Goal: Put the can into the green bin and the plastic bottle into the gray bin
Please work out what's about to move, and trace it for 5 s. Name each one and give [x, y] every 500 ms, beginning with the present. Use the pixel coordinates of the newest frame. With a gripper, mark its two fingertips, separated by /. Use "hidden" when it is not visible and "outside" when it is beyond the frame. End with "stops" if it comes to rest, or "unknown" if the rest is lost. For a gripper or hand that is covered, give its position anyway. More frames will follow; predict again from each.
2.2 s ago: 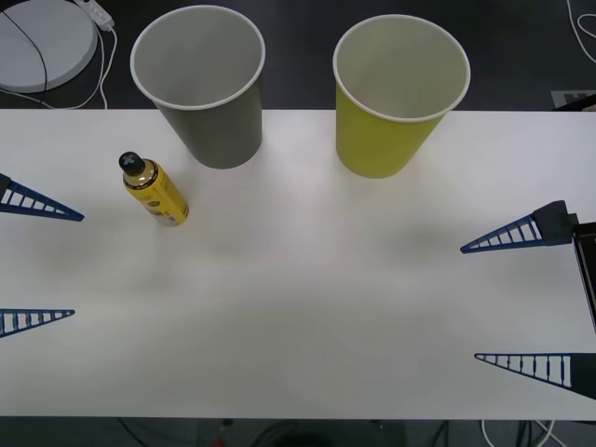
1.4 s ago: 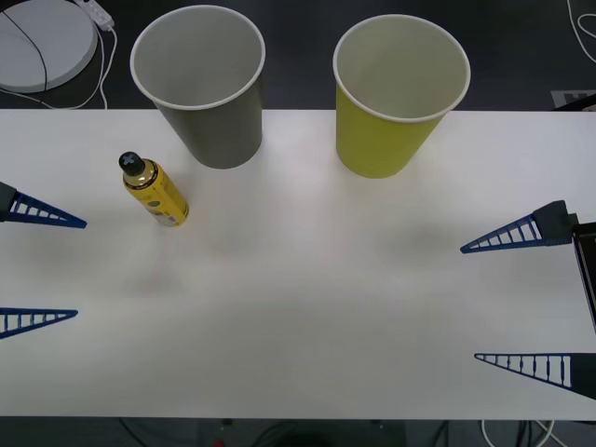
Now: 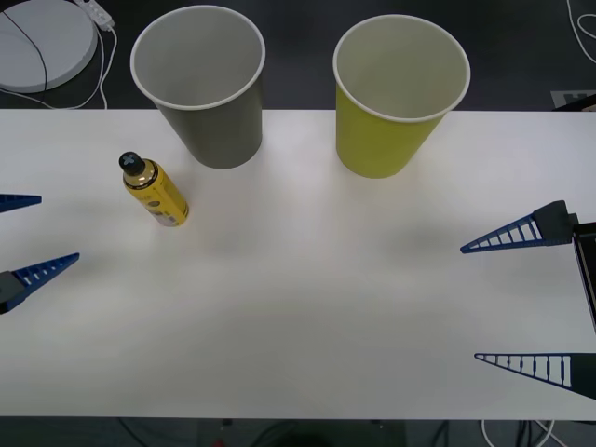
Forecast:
robot's left gripper: [77, 256]/[43, 203] [83, 263]/[45, 213] [95, 262]/[56, 217] [108, 260]/[69, 217] [118, 246]/[77, 207] [130, 229]/[89, 189] [151, 214]/[109, 177] [173, 207]/[133, 169] [187, 197]/[146, 160] [190, 191]/[149, 154] [182, 186]/[154, 161]

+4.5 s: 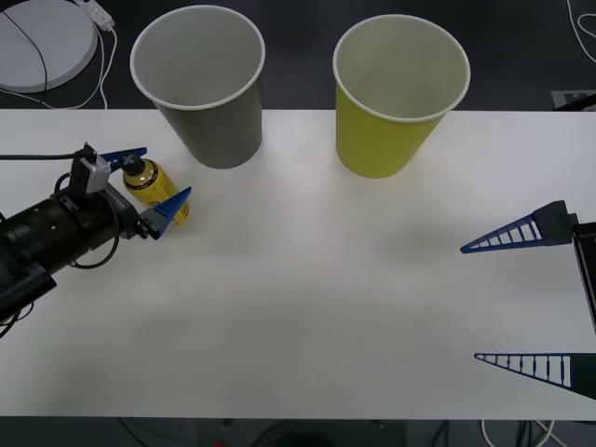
plastic bottle with yellow label: [155, 190] [155, 190] [155, 191] [153, 189] [146, 183] [135, 175] [116, 167] [96, 158] [67, 144] [45, 128] [26, 104]
robot's left gripper: [190, 191]/[149, 154] [183, 187]/[153, 159] [174, 178]/[162, 168] [173, 176]/[162, 166] [165, 167]/[153, 157] [153, 159]/[142, 149] [137, 152]/[125, 141] [118, 144]/[107, 133] [92, 130]/[81, 119] [76, 118]/[65, 105] [57, 95]/[47, 81]

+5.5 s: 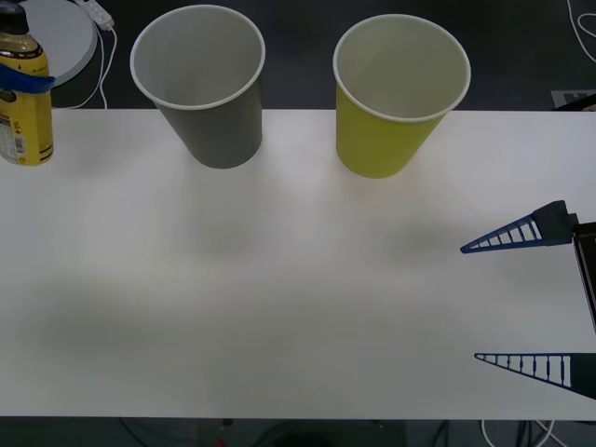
plastic bottle with yellow label: [21, 88] [19, 65] [31, 42] [56, 20] [92, 3] [138, 0] [179, 0] [208, 33] [226, 73] [205, 79] [197, 82]
robot's left gripper: [56, 80]/[47, 66] [58, 63]/[50, 48] [74, 49]/[67, 35] [89, 19]/[82, 3] [129, 0]/outside outside outside outside [241, 1]/outside outside [214, 4]/outside

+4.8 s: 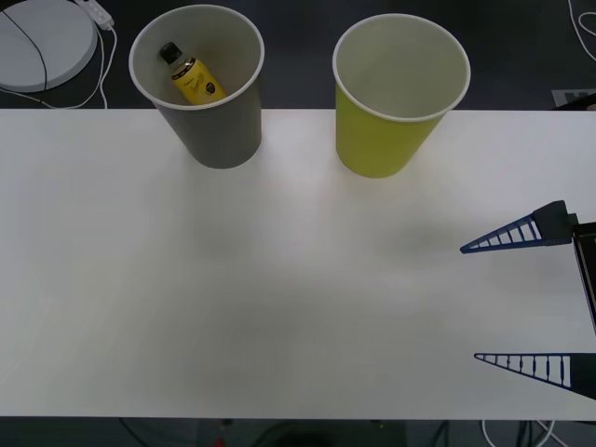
robot's left gripper: outside [182, 22]/outside [109, 57]/[91, 6] [75, 106]/[68, 54] [94, 150]/[95, 96] [121, 175]/[125, 118] [153, 194]/[153, 130] [172, 222]/[165, 152] [163, 252]/[156, 171] [129, 285]/[135, 196] [126, 292]/[135, 203]

